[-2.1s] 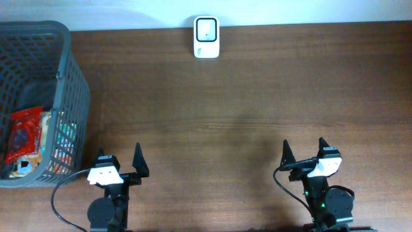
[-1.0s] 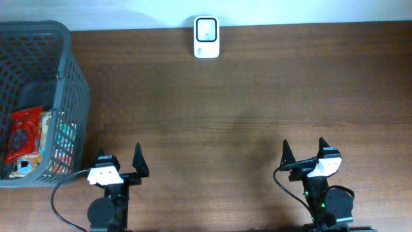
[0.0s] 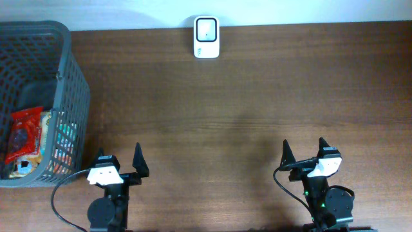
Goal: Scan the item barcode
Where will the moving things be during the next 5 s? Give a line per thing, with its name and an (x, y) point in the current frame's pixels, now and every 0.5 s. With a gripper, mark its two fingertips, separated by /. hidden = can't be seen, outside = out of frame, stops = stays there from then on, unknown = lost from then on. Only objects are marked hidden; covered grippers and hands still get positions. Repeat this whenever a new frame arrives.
red snack bag: (24, 134) (24, 134) (24, 134) (24, 134) (24, 134) (24, 134) (25, 134) (22, 114) (37, 52) (192, 80) (203, 98)
robot's left gripper: (100, 148)/(134, 143) (112, 134)/(150, 148) (109, 91)/(155, 120) (84, 70)/(134, 83) outside/(3, 65) outside/(26, 121) (16, 145)/(47, 137) (22, 134)/(22, 134) (15, 50)/(15, 50) (200, 76)/(200, 76) (202, 103)/(202, 103)

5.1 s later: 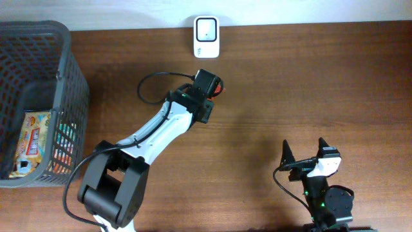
yellow snack bag: (32, 144) (32, 144) (32, 144) (32, 144) (30, 128) (28, 113) (125, 110) (221, 108) (227, 118) stops
robot's left gripper: (193, 103)/(194, 104) (75, 20)/(118, 13) (15, 129)/(45, 115) (31, 141)/(52, 133) (34, 147)/(51, 139) (28, 112)/(28, 112) (136, 46)/(136, 46) (223, 107)/(223, 107) (202, 73)/(227, 72) outside/(14, 60) (23, 148)/(49, 124)

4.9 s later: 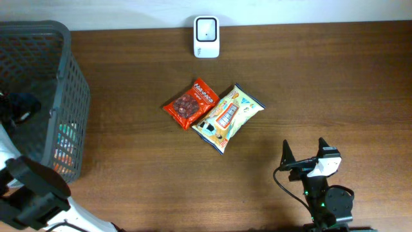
teal tissue pack: (65, 135) (66, 135) (45, 107) (94, 71) (227, 90) (259, 115) (258, 124) stops
orange tissue pack: (62, 160) (62, 160) (62, 160) (62, 160) (62, 160) (62, 160) (62, 160) (62, 160) (62, 160) (57, 154) (45, 139)
robot's left gripper: (8, 138)/(36, 112) (50, 147)/(66, 133) (47, 125)/(47, 125) (81, 43)/(81, 43) (245, 94)/(245, 94) (255, 109)/(255, 109) (236, 89)/(253, 90) outside/(9, 69) (21, 164)/(37, 143) (7, 150)/(23, 134) (43, 165)/(59, 153)

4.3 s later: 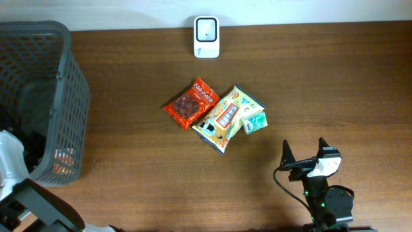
orange tissue pack: (62, 160) (50, 145) (37, 130) (24, 114) (131, 52) (243, 131) (245, 135) stops
robot's left gripper: (31, 168)/(46, 151) (27, 159)/(45, 145) (51, 164)/(63, 155) (14, 108)/(14, 108) (143, 29)/(143, 29) (249, 124)/(249, 124) (222, 84)/(252, 92) (141, 33)/(178, 31) (128, 109)/(169, 113) (127, 134)/(164, 140) (104, 129)/(143, 125)

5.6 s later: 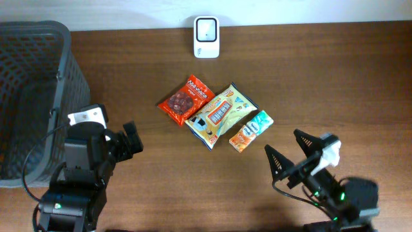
yellow snack bag: (221, 115) (221, 115) (221, 115) (222, 116) (223, 116) (225, 116) (227, 113) (230, 111) (236, 108) (245, 104) (254, 100)
robot's right gripper: (268, 146)/(295, 132) (250, 118)/(273, 125) (228, 130)/(240, 131) (217, 118)/(230, 122) (222, 100)/(235, 101) (212, 118)/(226, 121) (247, 87)/(269, 92) (247, 97)/(254, 98) (309, 57)/(309, 57) (205, 91)/(232, 87) (253, 105)/(264, 107)

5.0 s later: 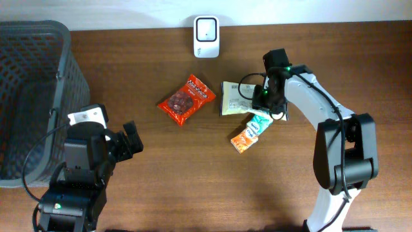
yellow snack bag: (254, 100) (252, 99) (250, 95) (251, 93) (250, 94) (252, 96) (260, 89) (268, 83) (249, 92) (212, 110) (211, 110)
robot's right gripper: (253, 105)/(264, 107) (245, 92)/(255, 95) (240, 94)/(252, 95) (257, 100)/(271, 102) (232, 94)/(248, 96) (268, 80)/(296, 87) (266, 89)/(286, 96) (269, 92)/(269, 93) (240, 78)/(240, 78) (210, 86)/(241, 89) (200, 105)/(224, 120)

